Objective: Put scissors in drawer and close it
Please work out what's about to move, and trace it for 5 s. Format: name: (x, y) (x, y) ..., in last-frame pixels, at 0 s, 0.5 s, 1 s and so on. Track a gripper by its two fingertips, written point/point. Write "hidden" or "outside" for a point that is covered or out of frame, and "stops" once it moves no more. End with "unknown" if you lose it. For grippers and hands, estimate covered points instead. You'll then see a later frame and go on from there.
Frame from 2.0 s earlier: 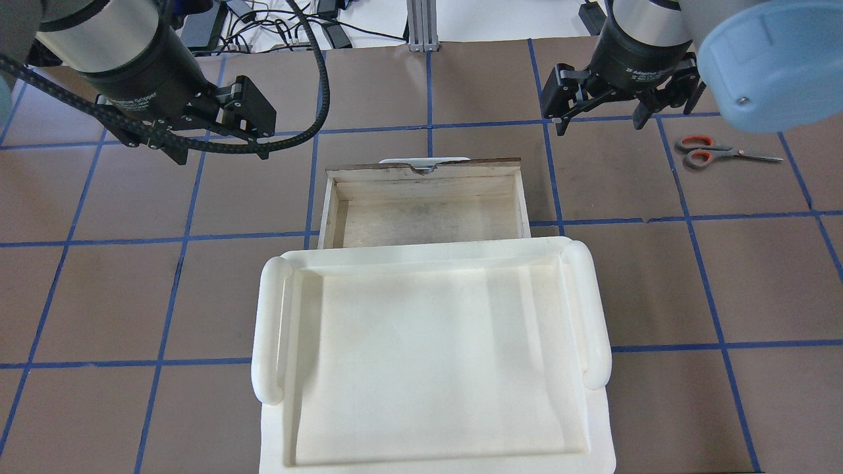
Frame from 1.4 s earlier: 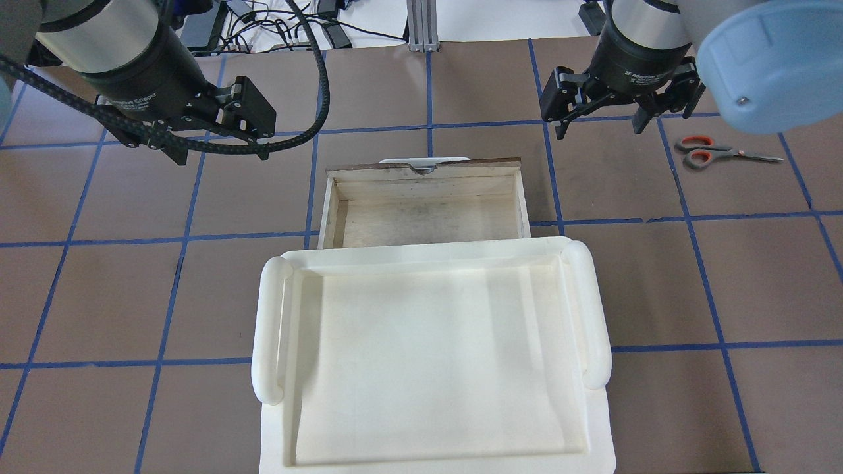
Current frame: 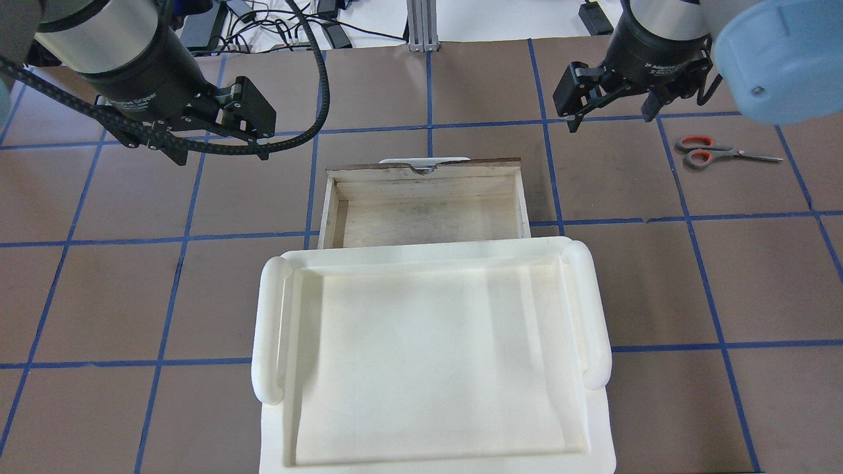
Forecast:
robot's right gripper: (575, 125)/(644, 115) (612, 123)/(674, 99) (664, 116)/(711, 81) (703, 129)/(730, 89) (729, 147)/(739, 106) (740, 155)/(732, 113) (749, 163)/(736, 123) (744, 165)/(732, 127) (738, 167)/(728, 131) (735, 162)/(729, 139) (735, 155)/(731, 141)

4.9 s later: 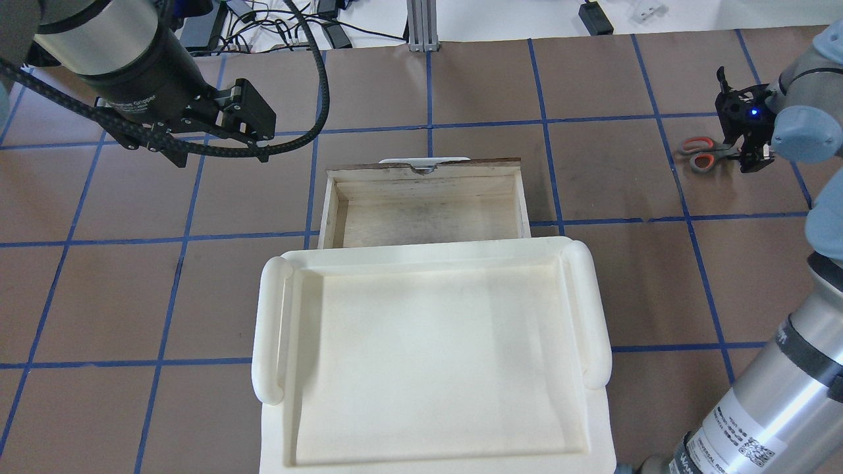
orange and grey scissors: (724, 154) (720, 136) (661, 119) (562, 125) (474, 162) (436, 194) (423, 209) (425, 222) stops
robot's left gripper: (189, 160)/(264, 155) (189, 160)/(264, 155) (189, 160)/(264, 155) (189, 160)/(264, 155) (189, 160)/(264, 155) (189, 160)/(264, 155) (189, 160)/(264, 155) (189, 160)/(264, 155) (189, 160)/(264, 155) (193, 158)/(267, 153) (227, 149)/(295, 145)
robot's right gripper: (734, 157)/(730, 143) (731, 143)/(726, 128) (677, 125)/(672, 109) (570, 138)/(570, 120) (482, 177)/(485, 158) (445, 206)/(449, 189) (435, 221)/(437, 203) (433, 219)/(435, 194) (447, 192)/(463, 150) (510, 149)/(560, 118) (592, 140)/(653, 124)

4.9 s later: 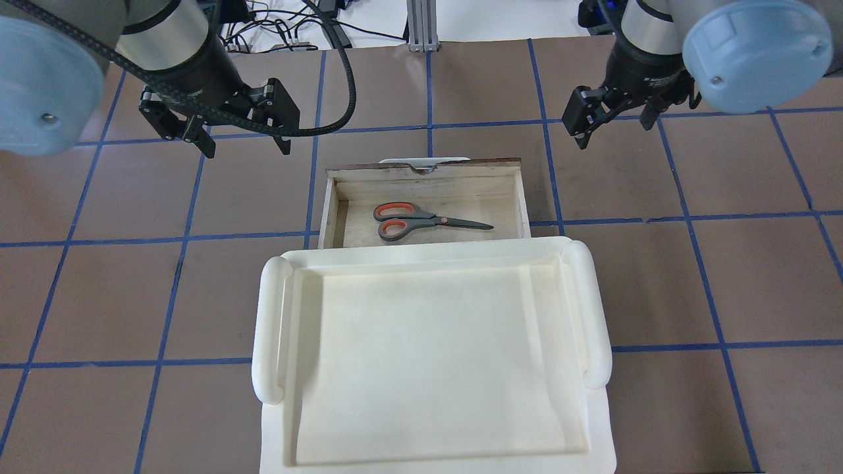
orange and grey scissors: (425, 222) (425, 222) (425, 222) (425, 222) (425, 222) (425, 222) (425, 222) (425, 223) (424, 227) (422, 234) (421, 242)
wooden drawer with white handle: (424, 209) (424, 209) (424, 209) (424, 209) (424, 209) (424, 209) (424, 209) (424, 210) (424, 214) (424, 222) (423, 230)
robot's left gripper: (217, 152)/(286, 147) (299, 141)/(360, 134) (361, 128)/(416, 124) (394, 126)/(445, 124) (401, 141)/(449, 139) (403, 148)/(448, 146) (400, 158)/(444, 156) (405, 170)/(449, 168) (407, 173)/(452, 171) (409, 174)/(456, 171) (405, 182)/(453, 180)
robot's right gripper: (581, 142)/(641, 125) (613, 128)/(681, 117) (605, 130)/(677, 130) (594, 128)/(664, 129) (580, 134)/(651, 133) (582, 136)/(654, 132) (594, 137)/(666, 131) (595, 138)/(670, 137) (589, 140)/(663, 140) (590, 148)/(664, 149) (592, 149)/(665, 148)

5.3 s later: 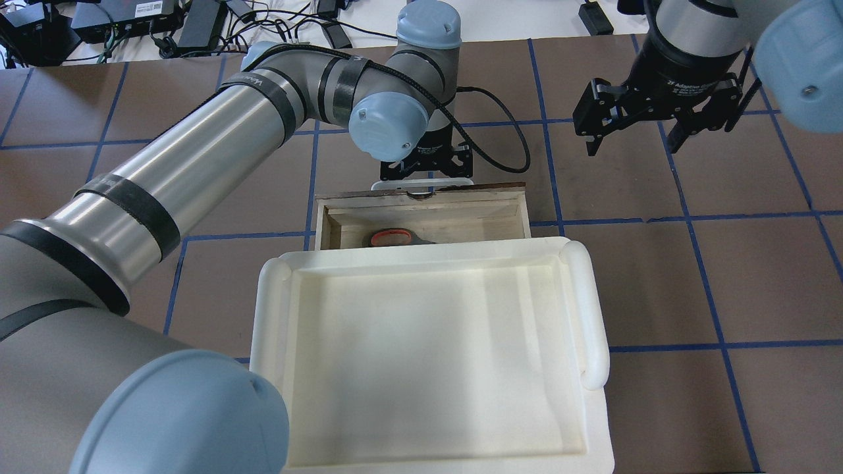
wooden drawer with white handle: (423, 236) (424, 253) (424, 274) (425, 290) hidden hidden hidden hidden hidden hidden hidden
robot's left gripper: (401, 191)/(450, 189) (398, 206)/(447, 205) (393, 225)/(445, 226) (387, 242)/(439, 243) (383, 258)/(436, 260) (381, 264)/(435, 267) (383, 247)/(436, 248) (376, 193)/(433, 191) (350, 190)/(417, 189) (325, 216)/(398, 213) (262, 195)/(337, 190)

